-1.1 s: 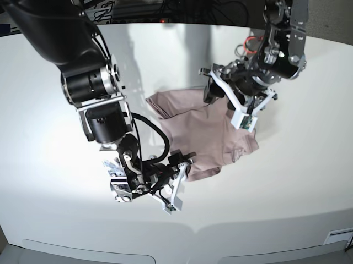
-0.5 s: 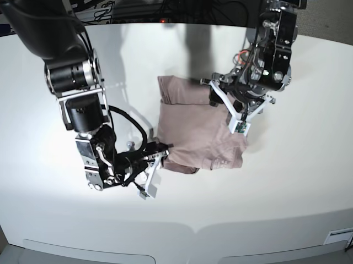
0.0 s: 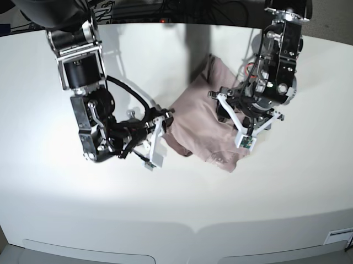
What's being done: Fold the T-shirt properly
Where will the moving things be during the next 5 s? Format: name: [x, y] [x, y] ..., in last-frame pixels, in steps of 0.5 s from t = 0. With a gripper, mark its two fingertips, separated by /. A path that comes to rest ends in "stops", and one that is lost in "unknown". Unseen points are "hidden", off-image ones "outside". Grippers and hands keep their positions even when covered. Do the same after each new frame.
pink T-shirt: [212, 117] [223, 118] [234, 119] stops
robot's left gripper: [241, 126]/[222, 119] [272, 123]/[255, 115] [275, 140]/[258, 132] [301, 160]/[283, 152] [331, 162]/[313, 155] [342, 167]/[324, 165] [348, 150]/[330, 149] [334, 72]/[315, 65] outside outside outside
robot's right gripper: [175, 120]/[168, 126] [185, 91]/[178, 97] [201, 78]/[195, 84] [232, 80]/[226, 88] [263, 94]/[257, 103] [249, 166]/[241, 174] [163, 187]/[155, 193] [97, 105]/[89, 111] [72, 13]/[64, 17] outside outside

